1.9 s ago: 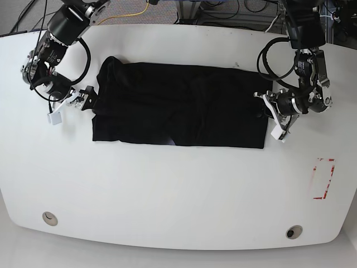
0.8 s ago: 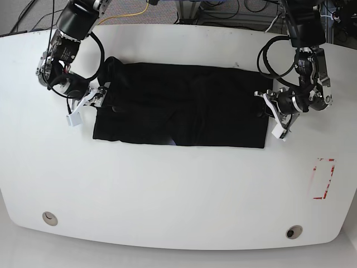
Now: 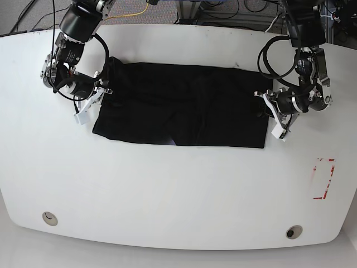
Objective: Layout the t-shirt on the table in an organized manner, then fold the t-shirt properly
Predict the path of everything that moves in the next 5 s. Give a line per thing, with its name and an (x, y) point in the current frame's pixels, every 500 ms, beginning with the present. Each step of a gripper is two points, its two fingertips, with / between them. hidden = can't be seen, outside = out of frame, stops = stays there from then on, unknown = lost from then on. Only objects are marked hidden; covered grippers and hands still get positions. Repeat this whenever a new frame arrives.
black t-shirt with sun print: (184, 105) (180, 110) (183, 113) (198, 113) (211, 113) (214, 110) (213, 109) (218, 109) (221, 109) stops
robot's left gripper: (253, 115)/(251, 114) (245, 115)/(244, 114) (244, 114)/(242, 114) (243, 113)/(242, 112) (239, 112)/(238, 111) (239, 112)/(238, 111) (239, 112)/(238, 111) (242, 113)/(240, 112) (265, 130)/(256, 126) (318, 153)/(309, 151) (343, 148)/(340, 148)
robot's right gripper: (122, 106)/(120, 106) (114, 120)/(113, 120) (129, 133)/(127, 134) (166, 134)/(165, 135) (204, 130)/(203, 131) (223, 116)/(216, 124) (252, 110)/(233, 138) (249, 110)/(229, 139) (226, 120)/(205, 147) (220, 114)/(202, 140) (215, 121)/(212, 125)

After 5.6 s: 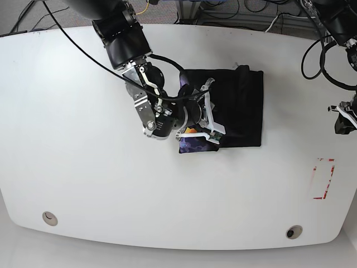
black t-shirt with sun print: (221, 109) (221, 110) (222, 110) (223, 110) (223, 110) (223, 110) (222, 107) (221, 103) (202, 100) stops
robot's left gripper: (341, 136)/(338, 136) (340, 134)/(337, 134) (340, 139)/(336, 138) (290, 135)/(287, 134) (221, 128)/(218, 126) (221, 103)/(218, 101) (241, 96)/(239, 95) (256, 100)/(254, 99) (237, 116)/(234, 114) (228, 125)/(226, 123) (213, 90)/(211, 88)
robot's right gripper: (217, 109)/(215, 112) (244, 124)/(242, 128) (255, 152)/(252, 155) (216, 137)/(213, 140) (205, 142)/(202, 145) (202, 146)/(200, 149) (202, 136)/(199, 139) (193, 116)/(191, 119) (182, 106)/(179, 110) (181, 124)/(178, 128) (183, 124)/(180, 127)

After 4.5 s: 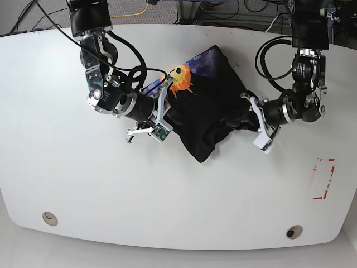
black t-shirt with sun print: (204, 102) (204, 102) (205, 103) (206, 105) (208, 106) (226, 109) (245, 111) (264, 114) (315, 96) (329, 90) (322, 78)
robot's left gripper: (228, 125)/(226, 123) (213, 90)/(211, 88) (223, 106)/(221, 105) (233, 116)/(231, 114) (221, 133)/(218, 131) (170, 134)/(167, 131) (188, 130)/(185, 128) (241, 130)/(237, 129) (293, 116)/(290, 115) (304, 112)/(301, 110) (297, 90)/(293, 89)
robot's right gripper: (181, 124)/(178, 128) (183, 124)/(180, 127) (174, 103)/(171, 106) (174, 93)/(171, 96) (150, 123)/(147, 126) (123, 135)/(119, 138) (121, 135)/(117, 138) (121, 135)/(117, 138) (121, 130)/(117, 133) (127, 128)/(123, 131) (127, 129)/(123, 132)

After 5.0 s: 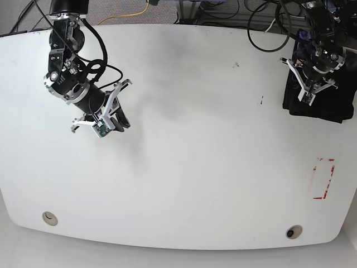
black t-shirt with sun print: (322, 78) (320, 76) (320, 76) (318, 76) (315, 75) (315, 75) (315, 75) (327, 76) (345, 77) stops
robot's left gripper: (297, 90)/(293, 89) (295, 92)/(292, 90) (292, 82)/(289, 80) (289, 71)/(286, 69) (278, 75)/(275, 72) (271, 76)/(268, 74) (267, 76)/(264, 74) (297, 74)/(294, 73) (314, 92)/(311, 91) (317, 94)/(314, 92) (334, 94)/(330, 92)

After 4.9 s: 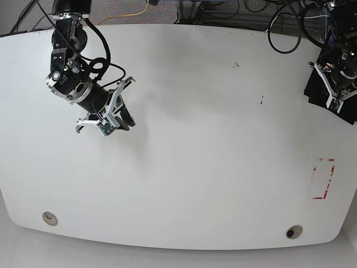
black t-shirt with sun print: (345, 77) (345, 77) (345, 80) (351, 80) stops
robot's left gripper: (329, 96)/(325, 95) (339, 90)/(336, 89) (328, 99)/(325, 98) (337, 103)/(334, 103) (344, 111)/(341, 110) (331, 159)/(327, 158) (296, 166)/(293, 165) (278, 136)/(274, 135) (262, 76)/(258, 75) (257, 14)/(255, 14) outside
robot's right gripper: (132, 127)/(128, 130) (132, 127)/(128, 130) (131, 127)/(127, 130) (131, 124)/(127, 127) (131, 125)/(127, 128) (127, 148)/(122, 151) (129, 160)/(124, 162) (113, 128)/(108, 130) (102, 80)/(97, 81) (102, 30)/(98, 31) outside

